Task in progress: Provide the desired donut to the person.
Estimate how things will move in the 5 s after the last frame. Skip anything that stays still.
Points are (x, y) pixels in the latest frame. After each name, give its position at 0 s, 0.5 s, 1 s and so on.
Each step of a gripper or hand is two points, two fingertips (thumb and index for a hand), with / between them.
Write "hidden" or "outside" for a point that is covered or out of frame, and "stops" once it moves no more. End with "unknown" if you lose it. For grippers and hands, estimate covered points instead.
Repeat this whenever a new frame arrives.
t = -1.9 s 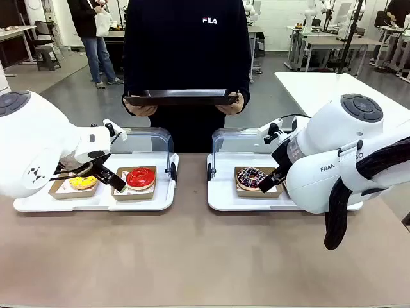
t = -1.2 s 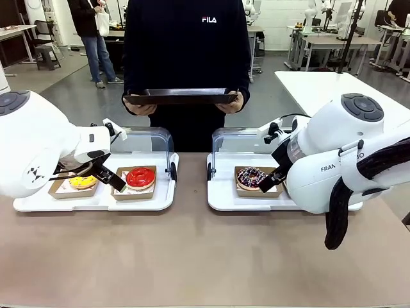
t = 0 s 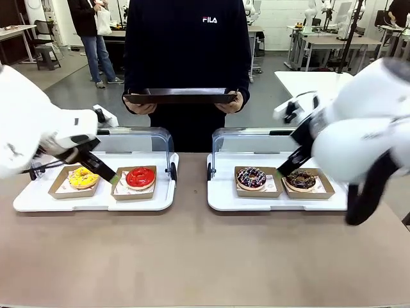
hand on the left: (136, 94)/(152, 105) (137, 94)/(152, 105) (138, 95)/(153, 106) (138, 95)/(153, 106) (138, 96)/(154, 107) (139, 96)/(154, 107) (140, 96)/(155, 107) (142, 96)/(158, 107) (107, 111)/(98, 119) (85, 119)/(63, 127) (84, 119)/(63, 127)
robot's left gripper: (117, 183)/(97, 168) (68, 170)/(58, 154) (39, 161)/(33, 146) (27, 154)/(22, 139) (27, 149)/(22, 133) stops
robot's right gripper: (295, 161)/(274, 177) (341, 146)/(332, 165) (356, 137)/(352, 155) (363, 132)/(360, 151) (364, 127)/(361, 147) stops

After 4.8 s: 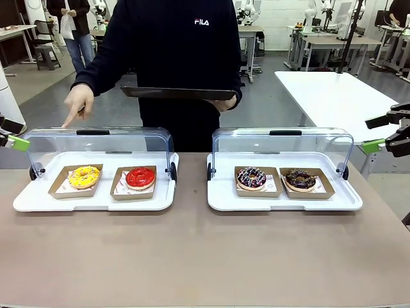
yellow donut in cardboard box: (76, 181) (76, 181) (76, 181) (76, 181) (76, 181) (76, 181) (76, 181) (76, 181) (76, 180) (75, 179) (61, 174)
black serving tray: (179, 94) (184, 94) (190, 95) (194, 96) stops
hand on the right: (226, 94)/(209, 101) (232, 93)/(215, 101) (239, 93)/(222, 102) (244, 93)/(228, 103) stops
robot's left gripper: (28, 147)/(23, 131) (28, 147)/(23, 131) (33, 161)/(29, 142) (23, 205)/(28, 183) (31, 205)/(38, 182) (51, 205)/(57, 184) (56, 201)/(59, 191) (56, 197)/(57, 193) (57, 199)/(57, 197) (57, 196)/(57, 195) (45, 199)/(45, 199)

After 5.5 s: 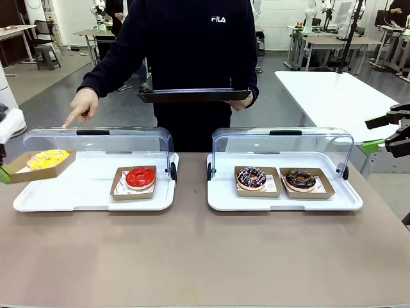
yellow donut in cardboard box: (38, 166) (23, 133) (27, 133) (25, 130) stops
black serving tray: (193, 96) (195, 97) (192, 98) (196, 97) (193, 98) (190, 104) (186, 112) (186, 113) stops
hand on the left: (85, 120)/(63, 127) (135, 106)/(138, 116) (146, 96)/(159, 108) (148, 95)/(160, 107) (144, 98)/(152, 108) (134, 108)/(134, 113) (126, 116)/(124, 119) (126, 118)/(124, 121) stops
hand on the right: (242, 92)/(225, 101) (242, 94)/(227, 103) (236, 95)/(227, 106) (238, 94)/(228, 105) (243, 92)/(234, 104) (249, 95)/(248, 107) (251, 101)/(251, 114) (250, 103)/(249, 116) stops
robot's left gripper: (10, 182)/(11, 182) outside outside stops

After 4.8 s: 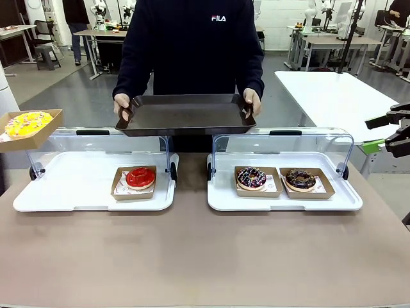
yellow donut in cardboard box: (25, 130) (25, 130) (25, 130) (25, 130) (33, 126) (77, 106) (134, 90) (150, 104) (154, 112) stops
robot's left gripper: outside outside outside outside outside (50, 121)/(50, 120) (118, 97)/(119, 97) (132, 111)/(132, 111) (136, 123)/(138, 118) (135, 123)/(140, 113) (131, 121)/(139, 104)

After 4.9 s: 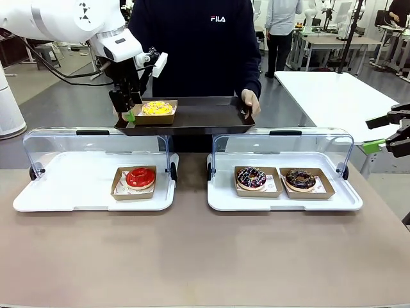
yellow donut in cardboard box: (154, 112) (154, 112) (156, 109) (159, 102) (162, 97) (162, 99) stops
black serving tray: (185, 116) (185, 116) (186, 113) (188, 105) (189, 99) (189, 102) (188, 105) stops
hand on the left: (126, 120)/(124, 123) (126, 120)/(124, 123) (128, 117)/(125, 120) (133, 108)/(130, 112) (137, 102)/(133, 107) (137, 103)/(132, 109) (138, 104)/(131, 112) (139, 105)/(132, 112) stops
hand on the right: (249, 105)/(246, 117) (249, 105)/(246, 117) (248, 102)/(246, 114) (246, 93)/(246, 106) (244, 88)/(245, 100) (241, 96)/(244, 104) (237, 103)/(243, 108) (236, 105)/(242, 108) (235, 107)/(242, 108) (244, 108)/(253, 111) (267, 112)/(280, 117)
robot's left gripper: (132, 120)/(139, 105) (127, 123)/(137, 106) (128, 124)/(137, 107) (128, 124)/(137, 107) (128, 122)/(137, 105) (72, 124)/(82, 106) (21, 147)/(32, 122) (0, 153)/(11, 125) outside/(8, 131) stops

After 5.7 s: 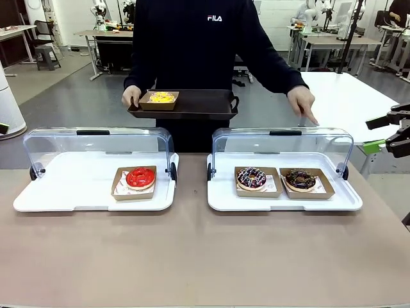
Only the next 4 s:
yellow donut in cardboard box: (159, 100) (150, 100) (152, 99) (161, 100) stops
black serving tray: (183, 105) (175, 105) (177, 104) (186, 104) stops
hand on the left: (136, 106)/(130, 108) (127, 106)/(121, 108) (129, 105)/(123, 107) (139, 106)/(132, 108) (143, 105)/(137, 108) stops
robot's right gripper: (367, 127)/(364, 148) (367, 127)/(364, 148) (367, 127)/(364, 148) (367, 127)/(364, 148) (367, 127)/(364, 148) (346, 147)/(345, 171) (336, 176)/(340, 200) (333, 175)/(336, 200) (328, 175)/(334, 198)

